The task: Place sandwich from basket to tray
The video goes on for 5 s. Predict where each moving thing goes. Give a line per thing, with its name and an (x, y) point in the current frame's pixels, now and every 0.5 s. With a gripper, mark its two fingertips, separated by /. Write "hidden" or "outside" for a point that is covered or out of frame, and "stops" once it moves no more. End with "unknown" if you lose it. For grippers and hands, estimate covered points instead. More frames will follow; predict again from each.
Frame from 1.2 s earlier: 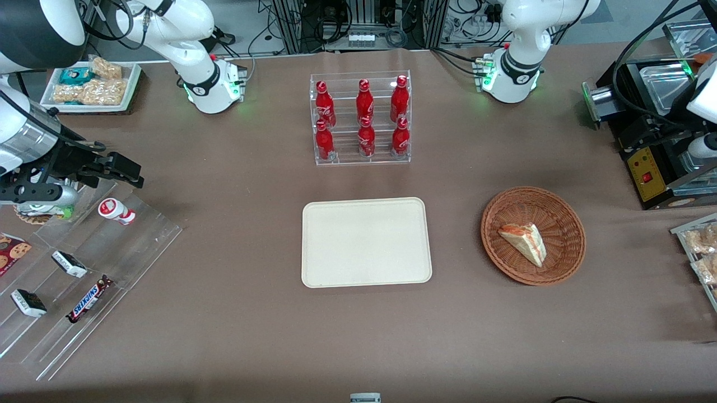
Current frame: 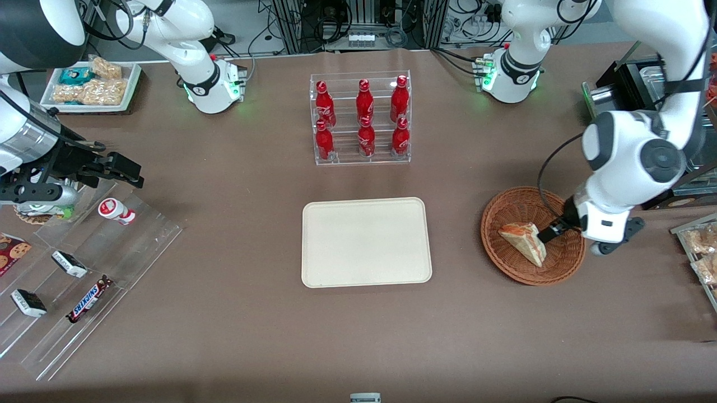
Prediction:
wrapped triangular sandwich: (524, 242) (524, 242) (522, 244) (490, 246) (406, 249) (383, 251) stops
gripper: (541, 238)/(566, 220) (519, 240)/(540, 220) (525, 242)/(535, 232) (490, 235)/(496, 232) (392, 234)/(398, 233) (380, 239)/(386, 239) (378, 247)/(406, 244) (504, 232)/(538, 210) (571, 179)/(608, 164) (602, 167)/(645, 161) (644, 165)/(688, 159)

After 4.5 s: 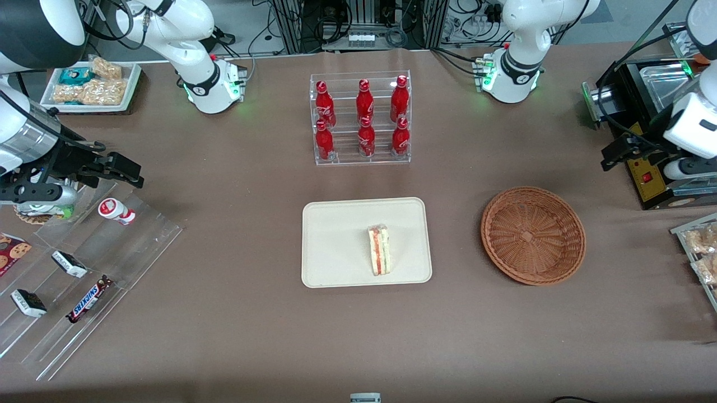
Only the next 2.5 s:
gripper: (605, 167)/(648, 161) (643, 166)/(688, 159) (624, 166)/(669, 163) (627, 166)/(672, 163) stops

